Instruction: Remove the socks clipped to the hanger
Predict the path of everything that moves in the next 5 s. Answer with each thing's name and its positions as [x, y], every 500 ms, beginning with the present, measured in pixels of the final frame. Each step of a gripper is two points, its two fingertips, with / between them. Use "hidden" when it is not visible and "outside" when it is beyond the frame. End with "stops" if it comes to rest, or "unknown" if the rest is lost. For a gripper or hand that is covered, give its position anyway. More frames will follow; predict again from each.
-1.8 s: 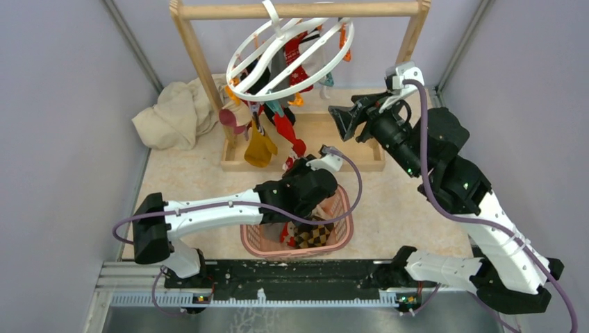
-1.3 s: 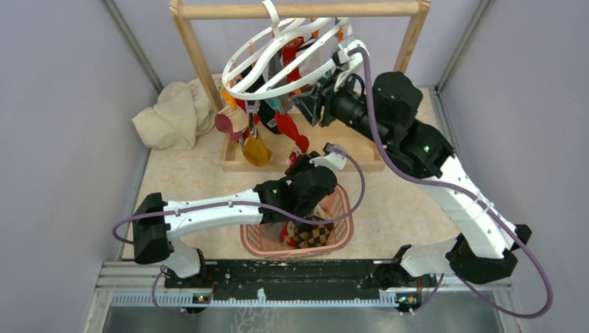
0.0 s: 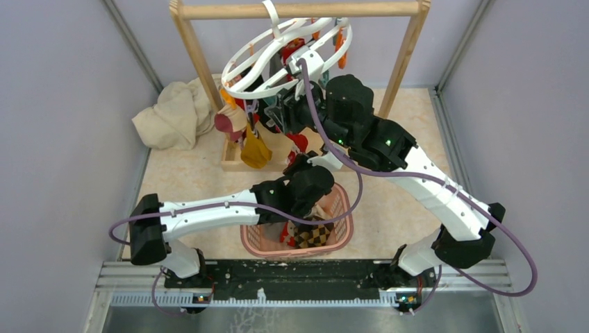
red sock: [294, 140] [292, 137] [296, 133] [307, 128] [318, 121] [329, 113] [335, 114] [336, 119] [334, 126] [333, 132] [331, 133]
mustard yellow sock: [255, 147] [258, 146] [260, 148] [263, 144] [274, 140] [286, 138] [301, 132] [309, 130] [307, 131] [303, 133] [301, 134]
beige and maroon sock: [231, 124] [232, 124] [235, 127] [239, 129] [246, 130] [255, 132] [269, 139] [278, 140] [277, 140] [273, 139] [272, 139]
robot's left gripper: [300, 155]/[300, 155] [300, 155]/[300, 155] [305, 152]/[305, 152] [323, 146]/[323, 146] [334, 135]/[334, 135] [341, 125]/[341, 125] [338, 129]/[338, 129] [335, 133]/[335, 133] [334, 140]/[334, 140] stops
robot's right gripper: [265, 109]/[276, 101] [275, 100]/[288, 91] [294, 84]/[310, 77] [313, 74]/[330, 69] [329, 74]/[349, 70] [329, 84]/[348, 77] [320, 96]/[337, 87] [321, 98]/[341, 89] [316, 95]/[337, 86] [315, 91]/[336, 82] [310, 91]/[331, 82]

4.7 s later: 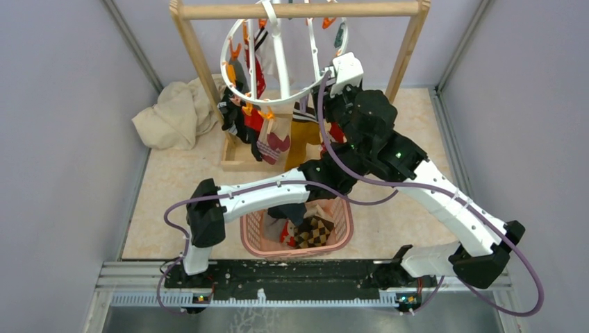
red sock: [333, 132] [330, 133] [329, 134] [329, 135] [329, 135] [330, 141] [328, 153] [327, 155] hidden hidden [325, 181]
mustard yellow sock: [303, 134] [300, 134] [301, 135] [298, 134] [296, 133] [301, 134] [297, 133] [297, 134] [285, 140] [270, 143] [255, 145]
beige and maroon sock: [273, 138] [271, 140] [272, 141] [271, 141] [269, 141] [273, 143] [272, 143] [270, 142] [257, 143] [243, 137] [230, 131]
robot's left gripper: [334, 144]/[334, 144] [334, 144]/[334, 144] [334, 144]/[334, 144] [334, 144]/[334, 144] [334, 144]/[334, 144] [333, 145]/[333, 145] [330, 148]/[330, 148] [327, 145]/[327, 145] [323, 148]/[323, 148] [327, 165]/[327, 165] [314, 173]/[314, 173]
robot's right gripper: [313, 91]/[335, 82] [310, 91]/[331, 82] [308, 87]/[332, 78] [306, 87]/[333, 76] [305, 86]/[331, 75] [312, 81]/[320, 78] [312, 80]/[317, 78] [305, 85]/[326, 77] [307, 100]/[340, 89] [311, 120]/[343, 110] [323, 121]/[356, 113]

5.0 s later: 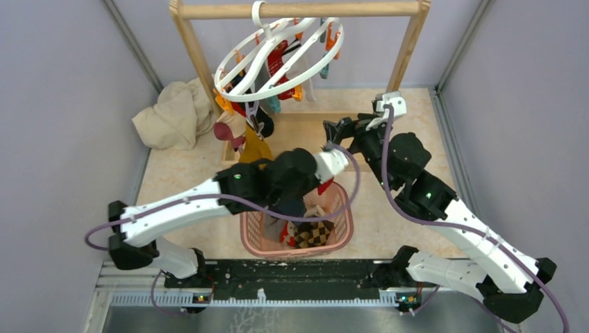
red sock: [325, 181] [312, 176] [306, 191] [310, 209] [314, 218] [319, 222] stops
robot's left gripper: [314, 172]/[314, 172] [303, 166]/[303, 166] [299, 187]/[299, 187] [306, 206]/[306, 206] [308, 209]/[313, 214] [302, 204]/[316, 217] [294, 189]/[311, 204] [268, 176]/[292, 191] [249, 187]/[274, 195] [242, 194]/[267, 200] [233, 197]/[259, 200]
robot's right gripper: [323, 121]/[356, 114] [324, 138]/[356, 129] [327, 141]/[359, 133] [329, 142]/[361, 135] [332, 142]/[364, 135] [333, 142]/[366, 135] [332, 142]/[365, 135] [329, 145]/[360, 138] [328, 158]/[356, 150] [338, 177]/[366, 171] [344, 177]/[372, 174]

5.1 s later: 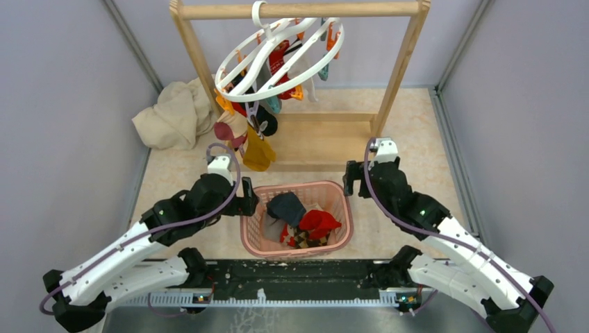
robot's left gripper: [231, 195]/[257, 198] [217, 173]/[243, 171] [216, 160]/[239, 154] [205, 158]/[230, 153] [198, 157]/[224, 154] [199, 158]/[223, 159] [198, 156]/[223, 158] [197, 162]/[221, 163] [201, 157]/[224, 159] stops
robot's right gripper: [345, 176]/[373, 173] [353, 159]/[381, 161] [361, 162]/[389, 168] [367, 163]/[394, 168] [382, 159]/[410, 165] [391, 163]/[417, 171] [385, 160]/[412, 164] stops

